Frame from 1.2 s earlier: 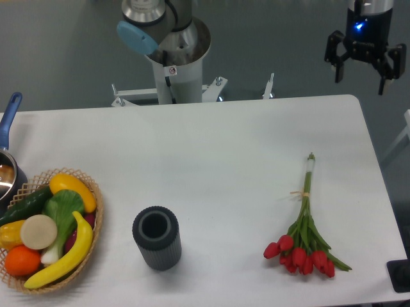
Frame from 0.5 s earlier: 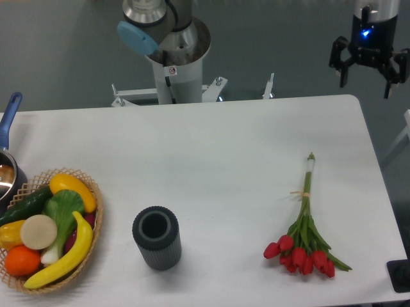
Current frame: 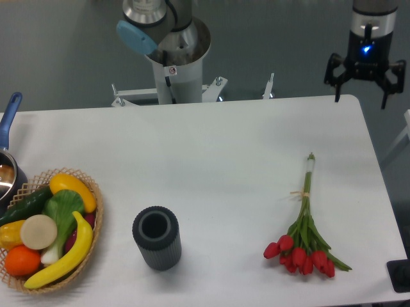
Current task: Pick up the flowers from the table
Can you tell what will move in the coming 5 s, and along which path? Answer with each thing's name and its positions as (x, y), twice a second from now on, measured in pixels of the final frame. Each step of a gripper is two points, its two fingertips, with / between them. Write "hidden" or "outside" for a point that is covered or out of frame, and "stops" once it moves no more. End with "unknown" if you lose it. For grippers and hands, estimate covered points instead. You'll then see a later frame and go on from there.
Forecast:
gripper: (384, 103)/(341, 98) (354, 143)/(313, 137) (342, 176)/(303, 170) (331, 199)/(296, 191) (327, 209)/(293, 201) (325, 221)/(291, 212) (323, 222)/(289, 213) (321, 224)/(287, 214) (314, 225)/(290, 218) (313, 225)/(293, 219) (311, 224)/(299, 221)

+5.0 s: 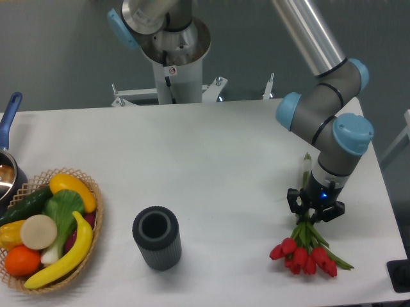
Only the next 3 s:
bunch of red tulips: (307, 230) (322, 229) (343, 223) (368, 203) (383, 183) (388, 179) (391, 177)
gripper: (311, 224)/(299, 221) (317, 221)/(305, 218) (341, 215)/(327, 212) (370, 190)/(353, 187) (380, 179)/(362, 175) (383, 177)/(366, 173) (387, 175)/(369, 171)

